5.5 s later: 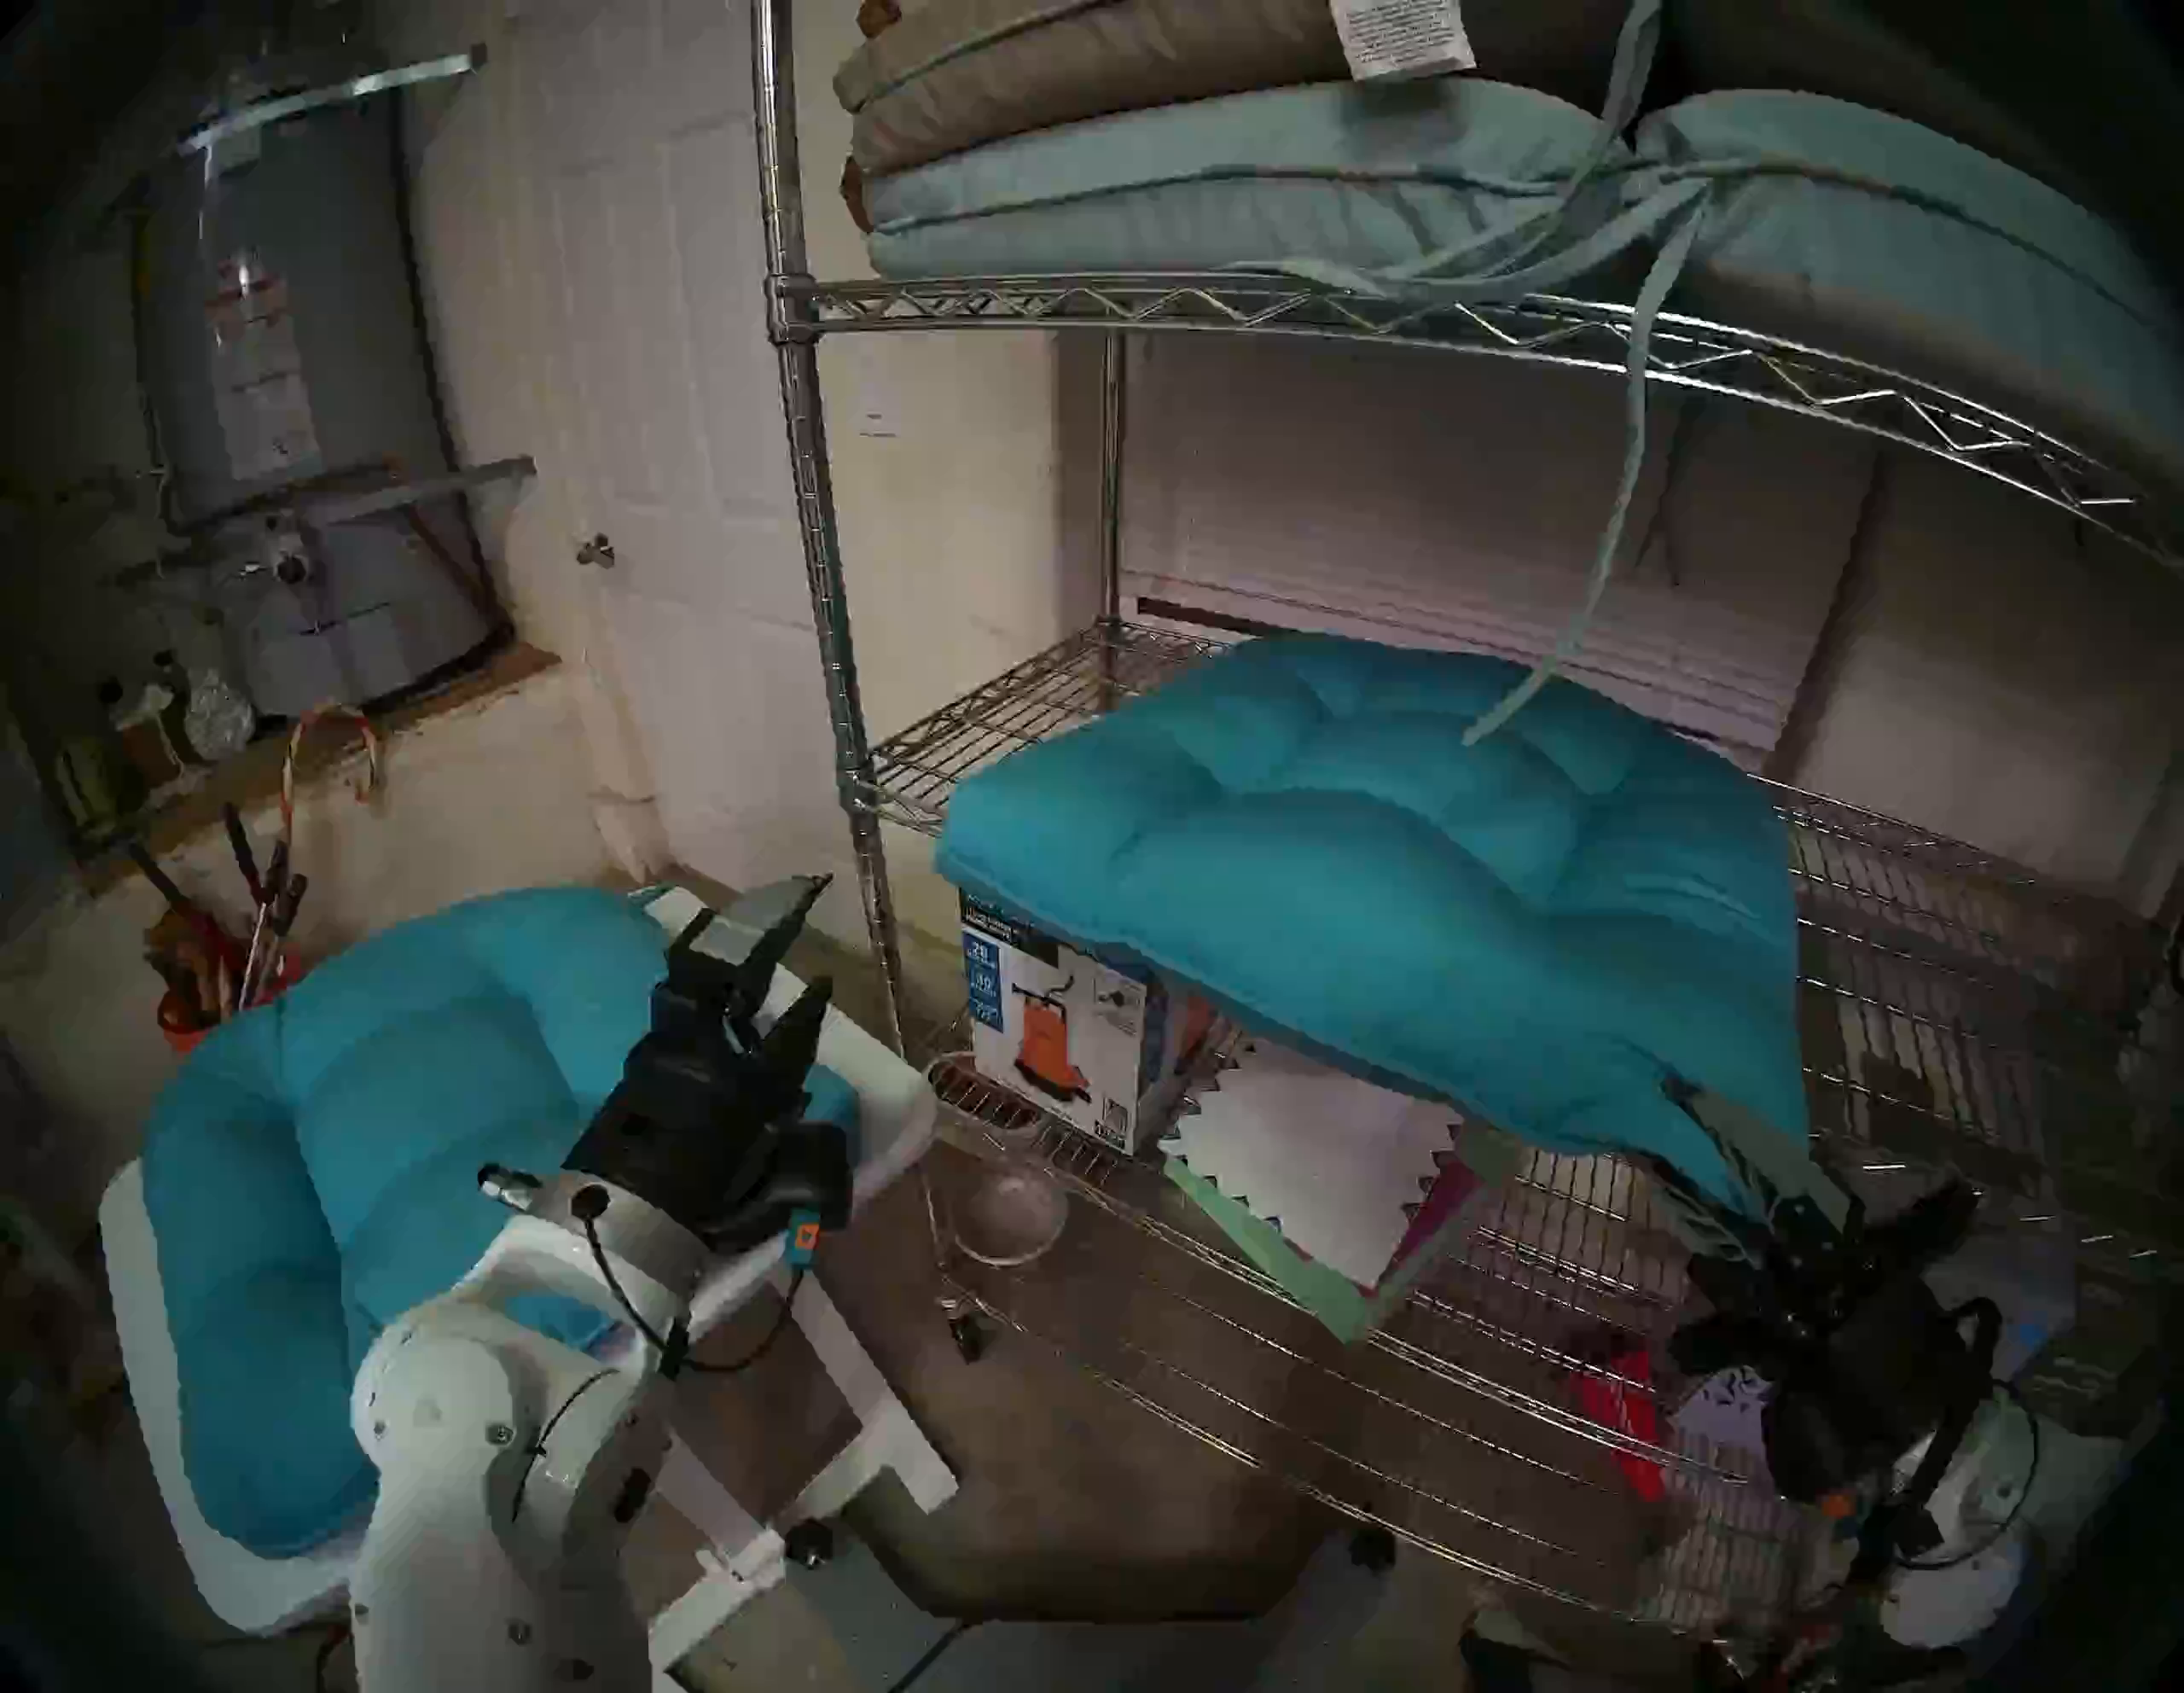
teal tufted cushion: [1406, 894] [1423, 911] [1447, 928] [1465, 945] [1422, 958] [1362, 962] [1285, 950] [1194, 939] [1111, 940] [1033, 948] [955, 956]
robot's left gripper: [814, 880]/[827, 976] [889, 853]/[895, 951] [987, 804]/[983, 905] [1040, 797]/[1037, 825] [977, 802]/[975, 830] [894, 828]/[895, 856] [809, 826]/[814, 853] [704, 823]/[714, 848] [601, 852]/[615, 875] [499, 874]/[518, 896] [364, 907]/[386, 926]
robot's right gripper: [1673, 1089]/[1644, 1109] [1684, 1128]/[1656, 1149] [1719, 1164]/[1691, 1186] [1758, 1195]/[1730, 1219] [1748, 1203]/[1720, 1229] [1704, 1200]/[1677, 1226] [1667, 1157]/[1639, 1184] [1606, 1132]/[1578, 1159] [1556, 1114]/[1529, 1142] [1514, 1100]/[1488, 1128] [1454, 1101]/[1432, 1127]

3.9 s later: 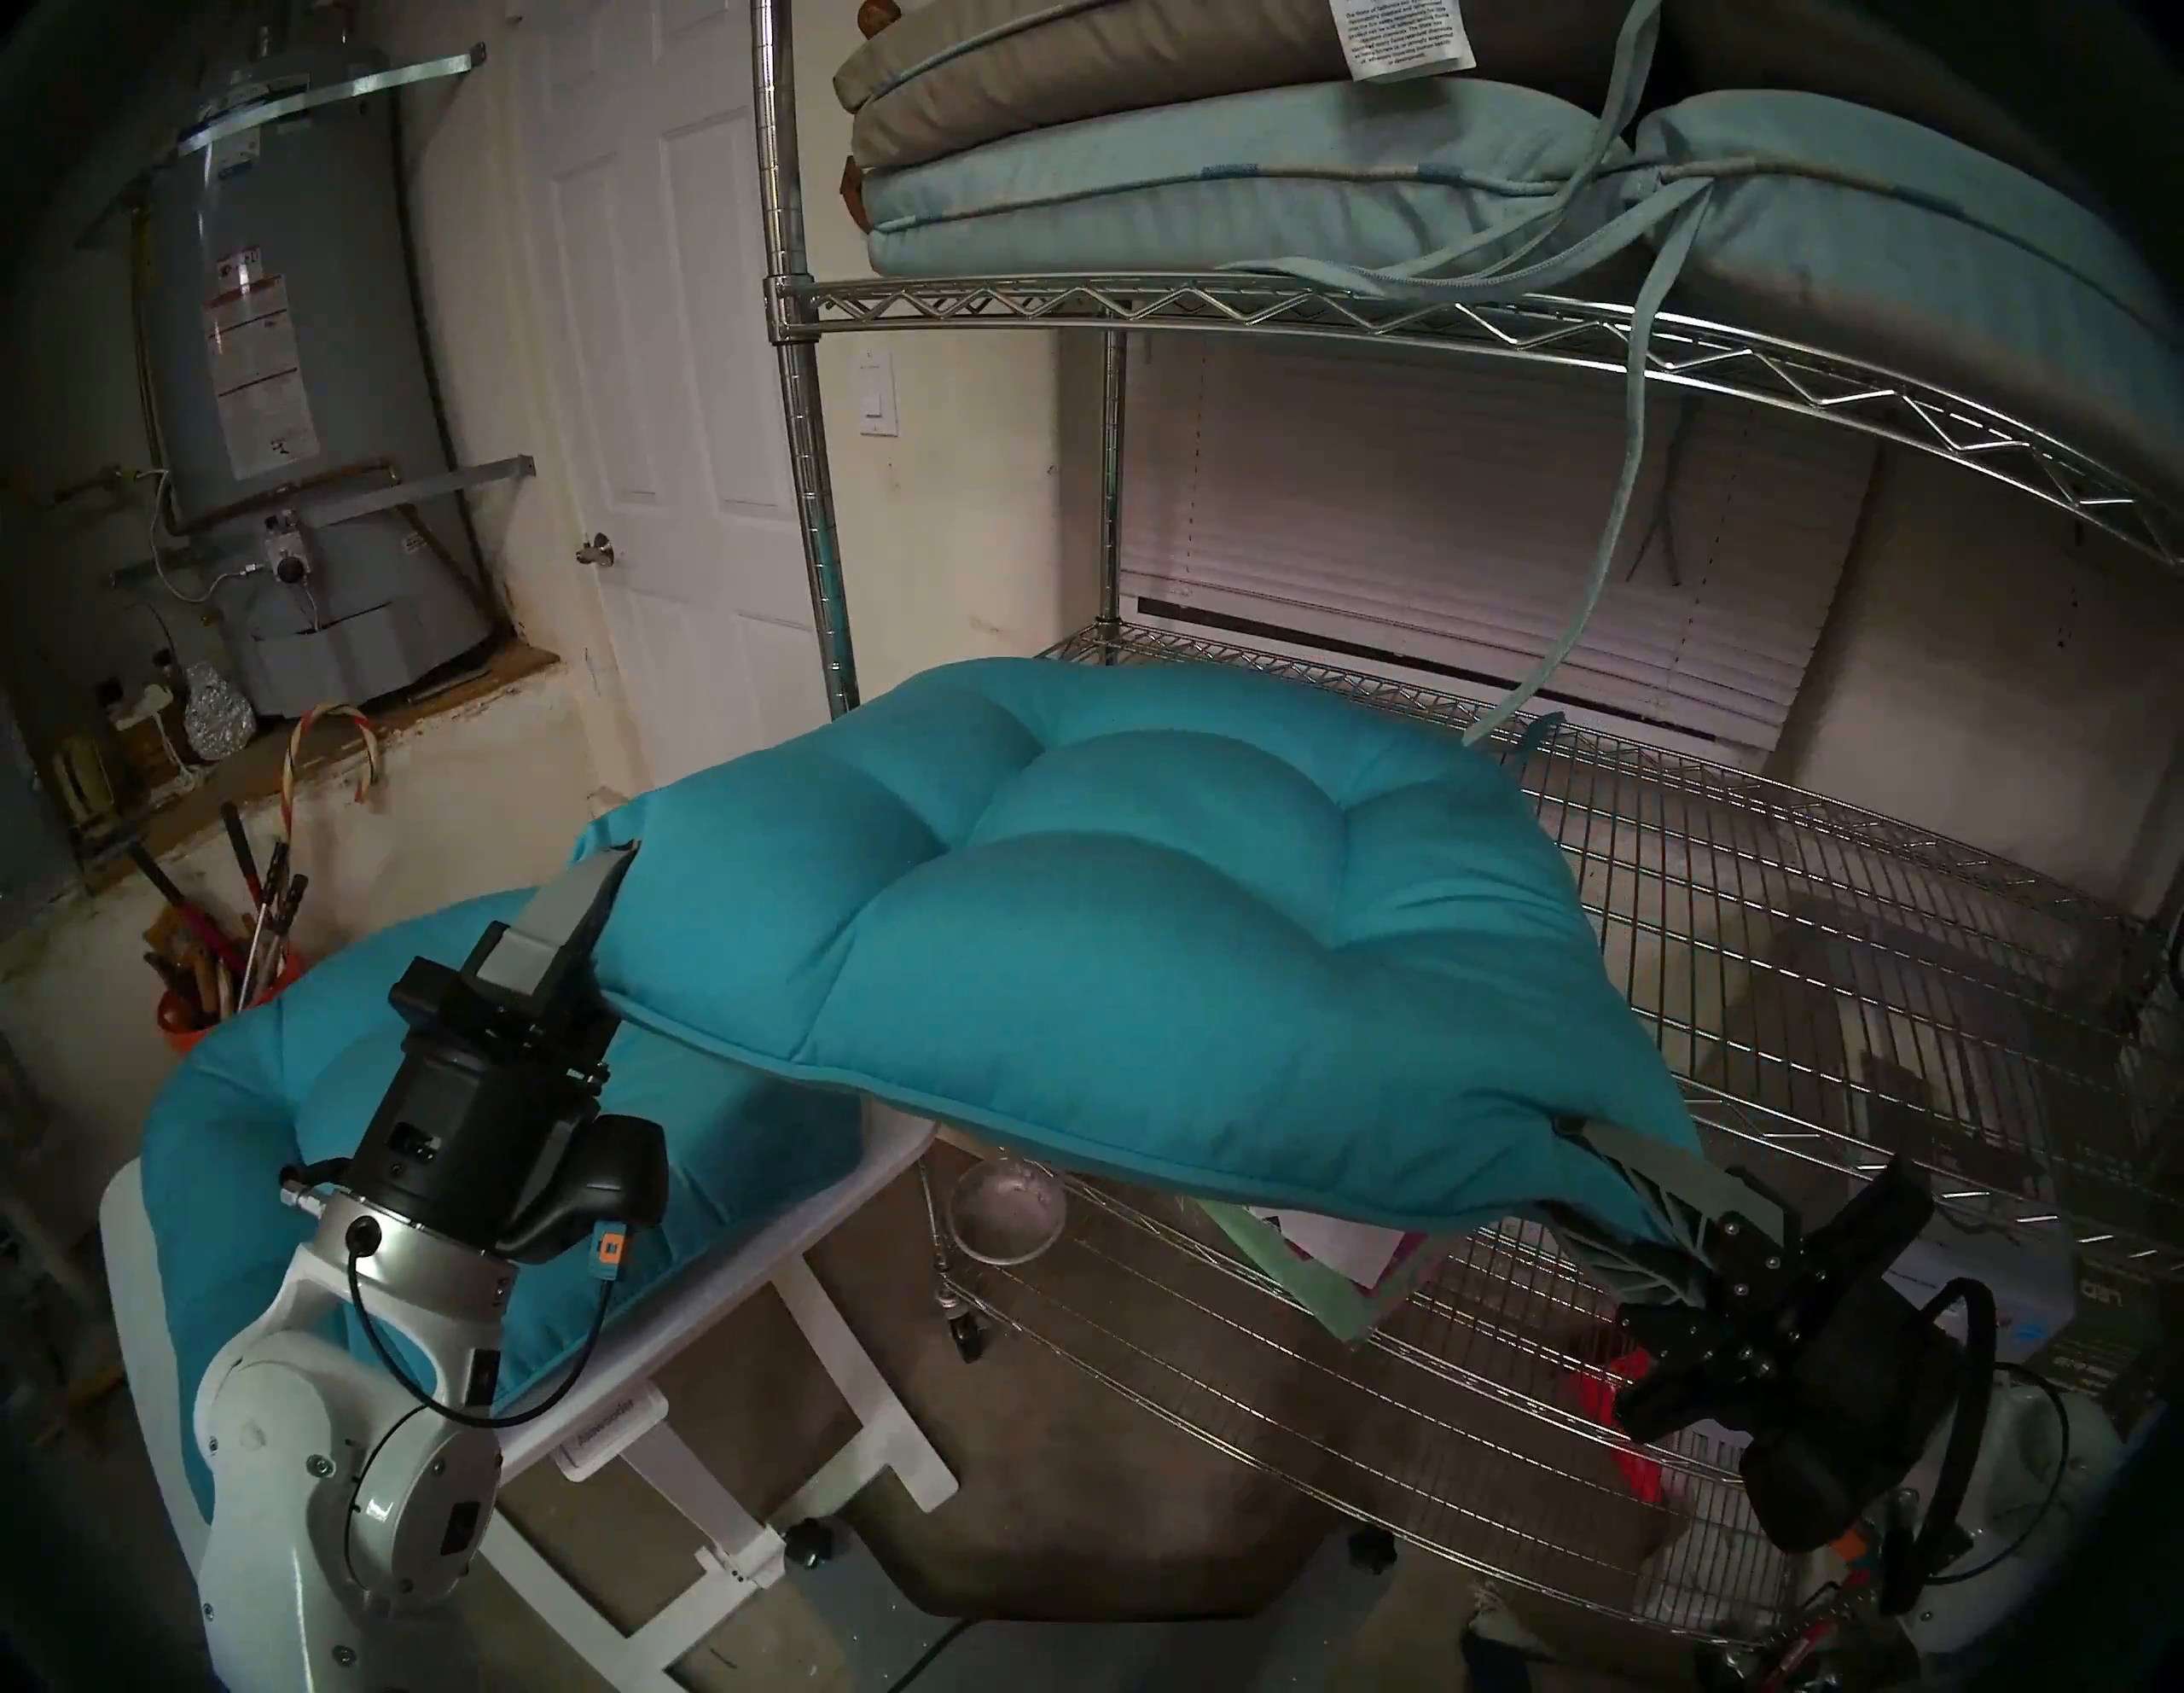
teal tufted cushion: [1126, 939] [1049, 946] [971, 954] [857, 969] [730, 999] [631, 1039] [546, 1112] [493, 1124] [436, 1104] [419, 1069] [414, 1031]
robot's left gripper: [623, 846]/[637, 870] [523, 870]/[541, 892] [395, 900]/[417, 920] [247, 933]/[269, 949] outside/[145, 982] outside stops
robot's right gripper: [1566, 1118]/[1539, 1146] [1524, 1101]/[1498, 1129] [1468, 1099]/[1444, 1126] [1404, 1106]/[1382, 1132] [1324, 1114]/[1302, 1141] [1234, 1095]/[1213, 1124] [1093, 1087]/[1078, 1112] [987, 1025]/[976, 1048] [837, 978]/[830, 1002] [739, 992]/[735, 1013] [759, 931]/[754, 951]

